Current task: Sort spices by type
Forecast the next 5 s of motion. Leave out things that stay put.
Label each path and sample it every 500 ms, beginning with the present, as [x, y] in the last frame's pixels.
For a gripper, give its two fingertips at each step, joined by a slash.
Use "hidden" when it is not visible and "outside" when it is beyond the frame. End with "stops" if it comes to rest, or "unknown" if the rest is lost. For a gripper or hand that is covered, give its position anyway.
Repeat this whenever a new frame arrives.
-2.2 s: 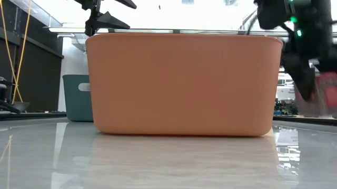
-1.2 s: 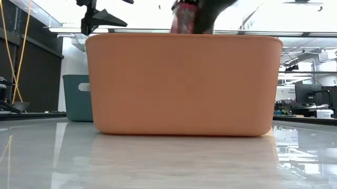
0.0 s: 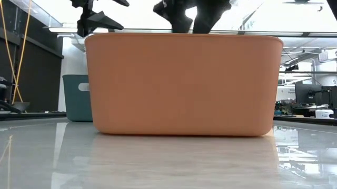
robot's left gripper: [123, 29]/[128, 9] [114, 42]/[120, 22] [119, 33]/[124, 13] [116, 36]/[122, 17] [115, 35]/[121, 16] [113, 12]/outside [126, 31]/[128, 19] [135, 30]/[136, 14] [136, 28]/[137, 11] [138, 25]/[138, 7] [138, 25]/[139, 7]
robot's right gripper: [191, 65]/[176, 65] [144, 68]/[144, 69] [160, 97]/[160, 97] [176, 105]/[176, 105] [169, 90]/[169, 90] [186, 43]/[186, 43] [242, 7]/[242, 8] outside outside outside outside

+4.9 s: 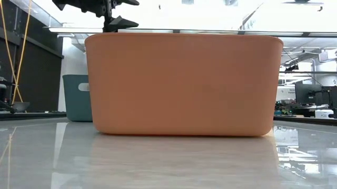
robot's left gripper: [138, 25]/[138, 7] outside outside [97, 3]/outside [97, 35]/[102, 30] [111, 52]/[117, 51] [117, 59]/[120, 58] [119, 68]/[119, 68] [119, 78]/[119, 78] [120, 79]/[120, 79] [104, 79]/[104, 79]
robot's right gripper: outside outside [210, 4]/[221, 24] [143, 36]/[154, 46] [131, 55]/[142, 64] [133, 58]/[142, 65] [130, 68]/[139, 74] [131, 71]/[140, 75] [129, 69]/[139, 75] [128, 67]/[138, 73] [144, 68]/[153, 73]

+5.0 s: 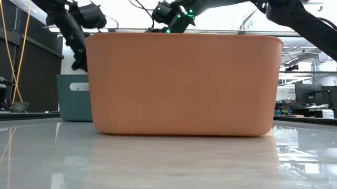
robot's left gripper: [104, 79]/[104, 79] [97, 93]/[103, 91] [87, 99]/[93, 101] [84, 107]/[90, 110] [85, 94]/[88, 97] [100, 67]/[103, 69] [107, 72]/[109, 74] [109, 57]/[112, 58] [117, 47]/[121, 47] [113, 52]/[118, 52] [118, 80]/[123, 81]
robot's right gripper: [144, 68]/[153, 73] [152, 74]/[161, 78] [152, 74]/[161, 78] [152, 74]/[161, 78] [150, 73]/[159, 77] [131, 52]/[137, 57] [125, 59]/[125, 59] [125, 57]/[125, 57] [126, 60]/[126, 60] [138, 63]/[138, 63] [146, 62]/[146, 62]

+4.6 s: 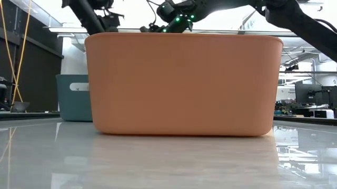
robot's left gripper: [113, 56]/[118, 56] [119, 83]/[124, 84] [119, 87]/[125, 89] [121, 79]/[128, 81] [120, 46]/[128, 39] [112, 40]/[121, 27] [114, 37]/[122, 24] [115, 36]/[122, 24] [138, 54]/[139, 50] [158, 82]/[157, 78] [155, 88]/[154, 87]
robot's right gripper: [142, 62]/[142, 62] [145, 62]/[145, 62] [144, 62]/[144, 62] [148, 64]/[148, 64] [168, 83]/[168, 83] [168, 94]/[168, 94] [157, 94]/[157, 94] [150, 88]/[150, 88] [177, 49]/[177, 49] [185, 45]/[185, 45] [186, 46]/[186, 46]

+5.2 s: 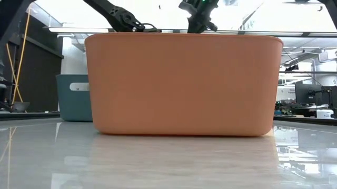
robot's left gripper: [154, 94]/[152, 94] [155, 88]/[154, 88] [133, 36]/[135, 34] [100, 64]/[105, 64] [103, 82]/[109, 83] [106, 89]/[114, 92] [107, 82]/[115, 83] [109, 80]/[118, 80] [115, 51]/[123, 48] [117, 45]/[117, 44] [117, 16]/[117, 16]
robot's right gripper: [186, 46]/[186, 46] [185, 46]/[185, 46] [188, 48]/[188, 48] [188, 48]/[188, 48] [188, 48]/[188, 48] [188, 48]/[188, 48] [187, 48]/[187, 48] [187, 48]/[187, 48] [187, 47]/[187, 47] [187, 48]/[187, 48] [209, 64]/[209, 64]

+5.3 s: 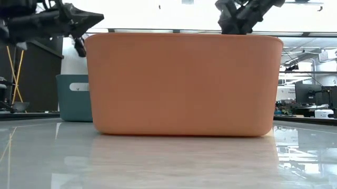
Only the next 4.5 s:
robot's left gripper: [105, 16]/[105, 16] [98, 28]/[98, 28] [97, 27]/[97, 27] [97, 27]/[97, 27] [90, 18]/[90, 18] [82, 11]/[82, 11] [86, 42]/[86, 42] [86, 45]/[86, 45] stops
robot's right gripper: [212, 60]/[212, 60] [221, 58]/[221, 58] [257, 48]/[257, 48] [248, 51]/[248, 51] [250, 64]/[250, 64] [252, 72]/[252, 72] [253, 76]/[253, 76] [256, 83]/[256, 83] [248, 88]/[248, 88] [245, 83]/[245, 83]

